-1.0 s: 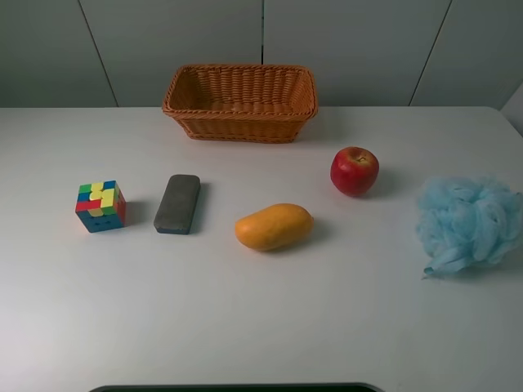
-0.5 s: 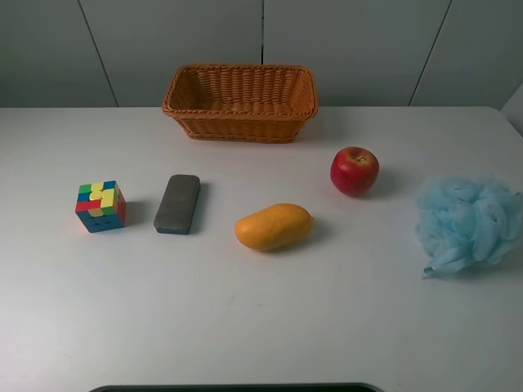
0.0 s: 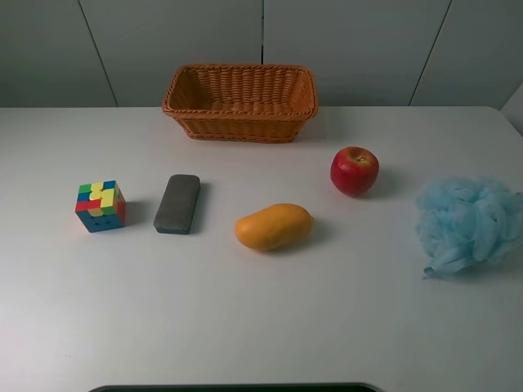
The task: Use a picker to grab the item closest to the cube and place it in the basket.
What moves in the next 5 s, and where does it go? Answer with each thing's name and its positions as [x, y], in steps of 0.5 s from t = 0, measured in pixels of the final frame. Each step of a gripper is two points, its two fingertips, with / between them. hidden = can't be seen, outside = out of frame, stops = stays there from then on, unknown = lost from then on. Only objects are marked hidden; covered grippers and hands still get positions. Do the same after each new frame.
dark gray board eraser: [177, 204] [177, 204] [177, 204] [177, 204] [177, 204] [177, 204] [177, 204] [177, 204] [178, 203] [193, 139] [220, 28]
black robot gripper: outside [4, 73]/[79, 63] [107, 159]/[165, 156] [130, 197]/[180, 192] [143, 207]/[192, 204] [150, 215]/[198, 212] [153, 216]/[200, 213] [156, 217]/[195, 215] [158, 216]/[195, 214] [171, 152]/[208, 149] [200, 38]/[236, 36]

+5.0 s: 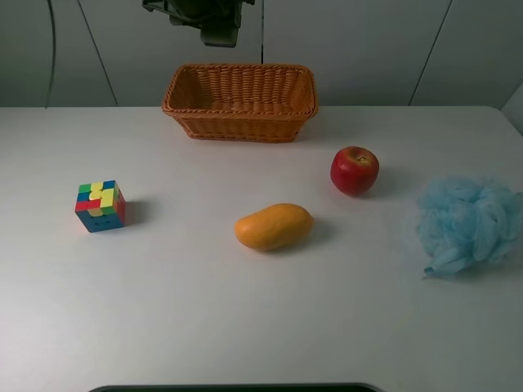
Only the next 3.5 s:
dark gray board eraser: [222, 20] [236, 85] [236, 90] [234, 109] stops
black robot gripper: [203, 29]/[239, 27] [218, 98]/[248, 99] [211, 82]/[245, 84] [193, 59]/[238, 64] outside outside outside outside

